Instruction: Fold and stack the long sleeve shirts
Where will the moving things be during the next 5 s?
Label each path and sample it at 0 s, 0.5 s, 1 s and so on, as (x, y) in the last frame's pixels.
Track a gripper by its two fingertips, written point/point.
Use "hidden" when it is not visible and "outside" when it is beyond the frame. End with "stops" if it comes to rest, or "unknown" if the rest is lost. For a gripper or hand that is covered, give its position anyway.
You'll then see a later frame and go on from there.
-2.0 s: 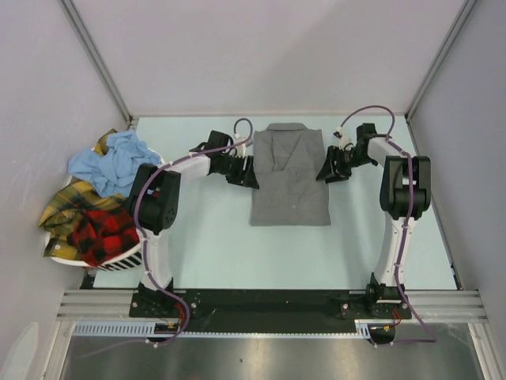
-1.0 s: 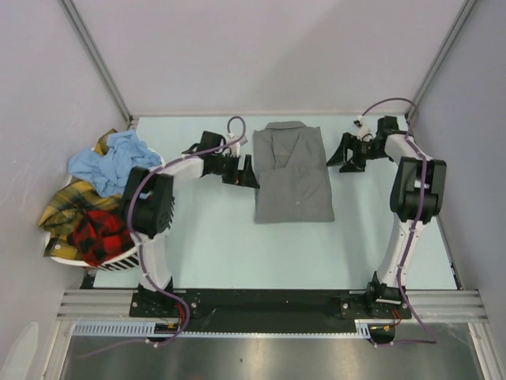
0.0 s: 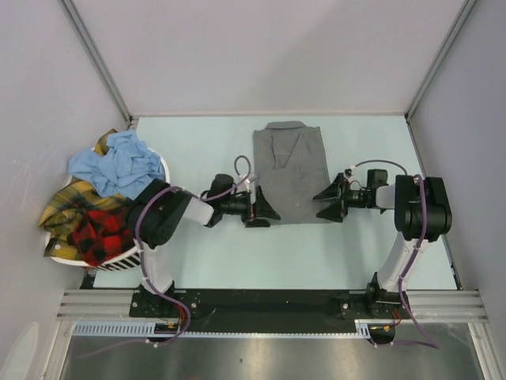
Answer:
grey long sleeve shirt: (293, 174) (293, 174) (293, 174) (293, 174) (293, 174) (293, 174) (293, 174) (291, 180) (290, 200) (286, 197) (284, 192)
robot's left gripper: (270, 224)/(280, 217) (287, 210)/(297, 213) (279, 212)/(292, 209) (280, 182)/(292, 184) (259, 179)/(271, 174) (278, 193)/(283, 211) (289, 217)/(287, 230) (281, 225)/(281, 225) (278, 250)/(278, 250) (278, 183)/(278, 183) (269, 162)/(272, 173)
robot's right gripper: (314, 199)/(317, 214) (300, 188)/(306, 202) (308, 189)/(313, 206) (302, 166)/(307, 178) (308, 156)/(311, 170) (305, 152)/(307, 153) (293, 173)/(294, 173) (292, 180)/(293, 180) (292, 183)/(297, 186) (308, 154)/(316, 158) (312, 158)/(319, 162)

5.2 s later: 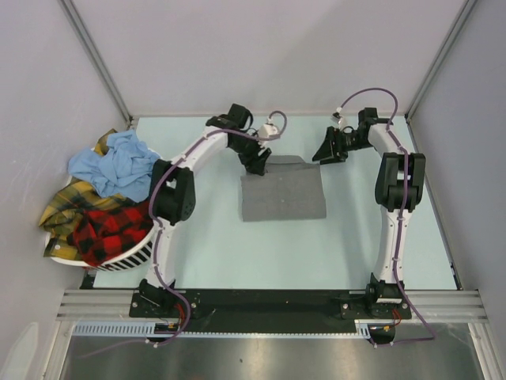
grey long sleeve shirt: (283, 190) (283, 190) (284, 188) (286, 180) (286, 175) (287, 173) (286, 173) (286, 173) (284, 188) (283, 193) (282, 193)
robot's left gripper: (258, 163)/(264, 174) (240, 177)/(248, 183) (247, 176)/(247, 176) (249, 155)/(249, 155) (250, 155)/(250, 155) (239, 155)/(248, 155) (243, 193)/(254, 192) (253, 195)/(255, 195) (250, 212)/(250, 212) (235, 211)/(243, 209) (270, 212)/(279, 213)
robot's right gripper: (312, 160)/(319, 163) (308, 171)/(313, 172) (314, 173)/(314, 173) (317, 153)/(317, 153) (314, 153)/(314, 153) (311, 145)/(320, 150) (323, 173)/(333, 180) (317, 183)/(320, 185) (317, 207)/(317, 207) (321, 196)/(330, 204) (285, 201)/(292, 210)

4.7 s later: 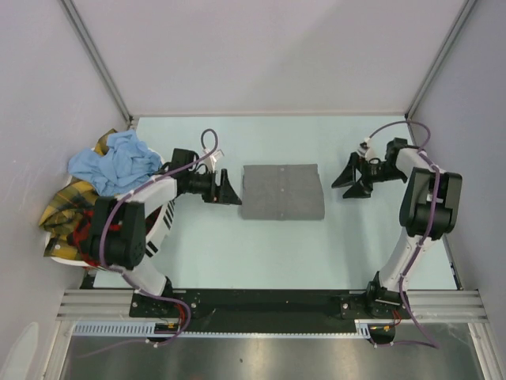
grey long sleeve shirt: (282, 193) (282, 193) (282, 193) (282, 193) (282, 193) (282, 193) (282, 193) (282, 193) (282, 193) (283, 209) (288, 227)
robot's left gripper: (231, 203)/(242, 203) (266, 219)/(277, 217) (254, 211)/(264, 210) (259, 193)/(269, 187) (263, 183)/(273, 182) (257, 175)/(268, 170) (232, 160)/(248, 158) (179, 127)/(202, 129) (174, 153)/(196, 152) (177, 161)/(198, 161) (229, 198)/(243, 198)
robot's right gripper: (331, 187)/(341, 196) (285, 204)/(292, 215) (308, 188)/(314, 202) (292, 174)/(297, 187) (301, 159)/(308, 169) (293, 163)/(297, 169) (277, 150)/(284, 150) (249, 209)/(254, 202) (242, 221)/(245, 214) (257, 234)/(257, 234) (323, 273)/(319, 258)

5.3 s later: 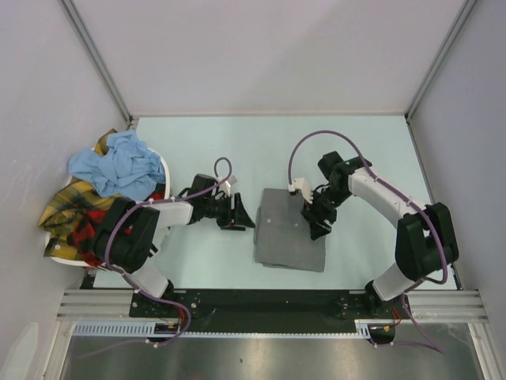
grey long sleeve shirt: (291, 230) (291, 230) (285, 223) (275, 209) (264, 195) (266, 197) (270, 200) (279, 205) (282, 224) (272, 246) (268, 237)
robot's left gripper: (245, 228)/(254, 225) (261, 227)/(268, 223) (263, 216)/(263, 216) (241, 138)/(241, 138) (274, 205)/(274, 205) (290, 206)/(301, 223) (227, 175)/(245, 184) (222, 193)/(238, 200) (211, 197)/(228, 203) (194, 201)/(212, 202) (208, 208)/(221, 207)
robot's right gripper: (312, 239)/(314, 227) (306, 238)/(312, 234) (303, 233)/(310, 231) (314, 195)/(323, 204) (320, 199)/(327, 218) (315, 205)/(321, 226) (289, 214)/(289, 215) (312, 206)/(312, 206) (306, 210)/(306, 210) (277, 218)/(277, 218) (283, 188)/(280, 171)

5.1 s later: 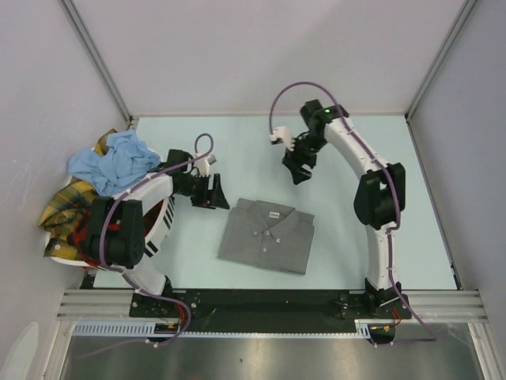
grey long sleeve shirt: (267, 236) (267, 236) (267, 236) (271, 231) (276, 224) (281, 219) stops
robot's left gripper: (216, 208)/(229, 207) (229, 210)/(241, 212) (237, 209)/(243, 210) (238, 209)/(243, 210) (243, 208)/(243, 208) (235, 199)/(246, 199) (262, 246)/(271, 244) (245, 237)/(254, 236) (252, 243)/(262, 242) (224, 205)/(239, 206) (195, 197)/(214, 191)
robot's right gripper: (294, 185)/(296, 170) (311, 212)/(321, 211) (306, 212)/(308, 212) (308, 218)/(312, 218) (309, 189)/(309, 189) (315, 175)/(326, 175) (294, 232)/(300, 239) (311, 225)/(318, 231) (302, 237)/(309, 245) (291, 224)/(297, 225) (244, 248)/(246, 239)

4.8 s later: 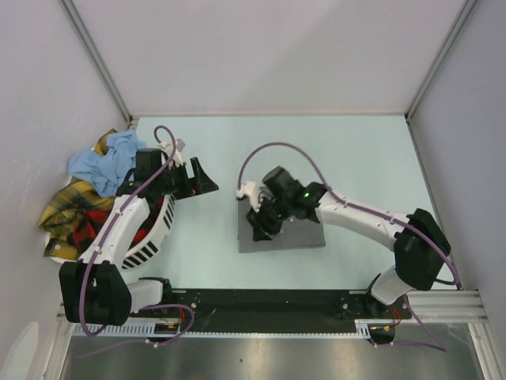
grey long sleeve shirt: (281, 219) (281, 219) (281, 218) (280, 215) (277, 213) (264, 192) (239, 162) (224, 144) (224, 143) (224, 142) (221, 138)
robot's left gripper: (200, 192)/(217, 188) (195, 201)/(214, 194) (204, 220)/(221, 210) (222, 226)/(238, 212) (240, 232)/(250, 222) (247, 203)/(247, 203) (215, 155)/(215, 155) (197, 137)/(197, 137) (200, 144)/(200, 144) (199, 146)/(199, 146) (189, 138)/(189, 138)
robot's right gripper: (255, 239)/(258, 230) (244, 255)/(246, 246) (244, 242)/(244, 242) (244, 230)/(244, 230) (241, 227)/(241, 227) (251, 215)/(261, 201) (290, 195)/(308, 185) (298, 189)/(317, 183) (260, 167)/(270, 173) (254, 166)/(255, 166) (251, 156)/(255, 160)

